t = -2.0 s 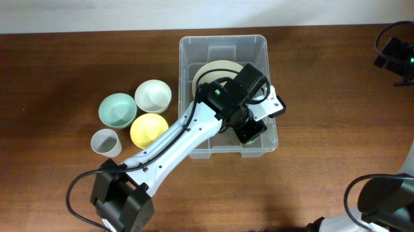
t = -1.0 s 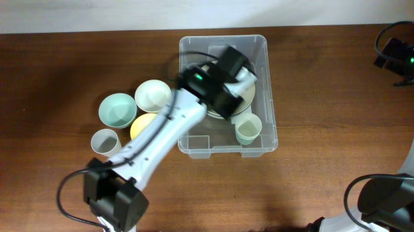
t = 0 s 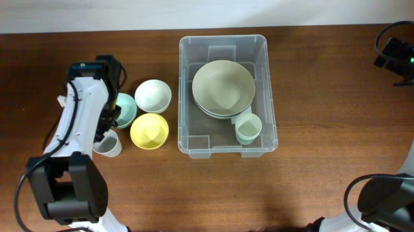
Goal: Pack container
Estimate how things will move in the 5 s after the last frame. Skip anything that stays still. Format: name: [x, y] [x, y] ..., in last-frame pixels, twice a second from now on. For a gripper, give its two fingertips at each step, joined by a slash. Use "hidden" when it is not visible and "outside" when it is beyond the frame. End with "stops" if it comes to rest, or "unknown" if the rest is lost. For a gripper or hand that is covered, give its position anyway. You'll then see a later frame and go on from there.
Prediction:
grey cup: [106, 143] [108, 143] [108, 143] [106, 145] [106, 145] [106, 145] [106, 145] [106, 145] [100, 151] [80, 109] hidden
robot's left gripper: [92, 142]/[103, 127] [102, 145]/[110, 132] [102, 149]/[111, 135] [90, 143]/[99, 129] [96, 137]/[103, 123] [103, 143]/[111, 130] [108, 145]/[116, 134] [110, 142]/[116, 132] [107, 142]/[107, 142] [89, 100]/[89, 99] [205, 63]/[205, 64]

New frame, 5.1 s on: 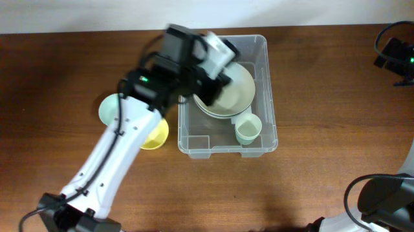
grey cup: hidden [254, 111] [249, 121] [248, 125] stops
teal bowl: [118, 111] [118, 111] [118, 111] [118, 111] [118, 111] [118, 111] [118, 111] [118, 111] [118, 111] [111, 105] [138, 105]
robot's left gripper: [230, 82]/[230, 82] [257, 117]/[257, 118] [252, 124]/[252, 125] [248, 115]/[255, 127] [161, 73]/[179, 75] [91, 99]/[112, 88] [95, 128]/[112, 114] [99, 125]/[111, 115] [100, 120]/[109, 113] [106, 121]/[107, 121] [93, 85]/[94, 85]

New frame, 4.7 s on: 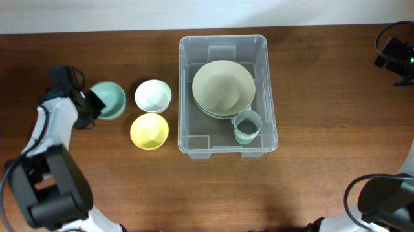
teal bowl: [107, 101] [159, 108] [211, 115] [205, 132] [205, 132] [205, 132] [205, 132] [205, 132] [205, 132] hidden hidden
small white bowl: [153, 97] [153, 97] [153, 97] [153, 97] [153, 97] [153, 97] [156, 95] [170, 88] [182, 90] [191, 106] [200, 122]
robot's left gripper: [98, 115]/[98, 115] [129, 81]/[129, 81] [194, 112]/[194, 112] [186, 114]/[207, 118] [131, 82]/[156, 79] [129, 103]/[150, 96] [144, 102]/[144, 102] [129, 79]/[129, 79] [185, 95]/[185, 95] [193, 116]/[193, 116] [187, 110]/[202, 112]

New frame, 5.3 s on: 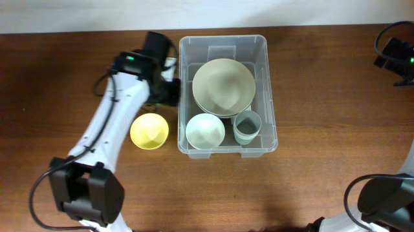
yellow bowl: [149, 131] [149, 131] [150, 131] [148, 108] [182, 98] [206, 117] [205, 131] stops
robot's left gripper: [164, 101]/[177, 101] [126, 121]/[140, 116] [131, 141]/[146, 134] [136, 127]/[136, 127] [177, 96]/[177, 96] [190, 114]/[190, 114] [163, 89]/[179, 87] [95, 85]/[125, 70] stops
robot's right gripper: [381, 56]/[413, 72] [381, 56]/[412, 72] [381, 55]/[413, 72] [381, 56]/[413, 72] [381, 56]/[413, 72] [381, 56]/[413, 72] [381, 56]/[412, 72] [381, 56]/[413, 72] [381, 56]/[412, 72] [381, 55]/[412, 72] [339, 37]/[381, 43]

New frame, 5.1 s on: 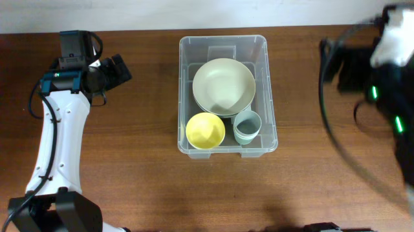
robot's left gripper: [95, 86]/[125, 70] [95, 86]/[125, 70] [95, 85]/[125, 70] [95, 86]/[125, 70] [95, 86]/[125, 70] [95, 86]/[125, 70] [95, 86]/[125, 70] [90, 88]/[122, 72] [51, 225]/[95, 204] [75, 154]/[111, 140] [100, 145]/[131, 137]
robot's right gripper: [323, 44]/[371, 43] [374, 217]/outside [321, 130]/[366, 128] [303, 133]/[342, 133] [294, 139]/[331, 138] stops

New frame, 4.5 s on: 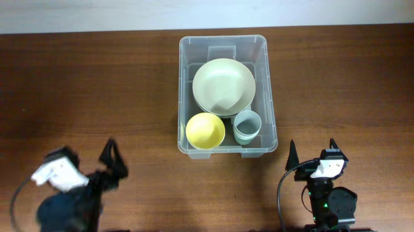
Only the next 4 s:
robot's left gripper: [75, 154]/[111, 140] [100, 145]/[131, 137] [99, 149]/[131, 142] [100, 151]/[133, 144] stops

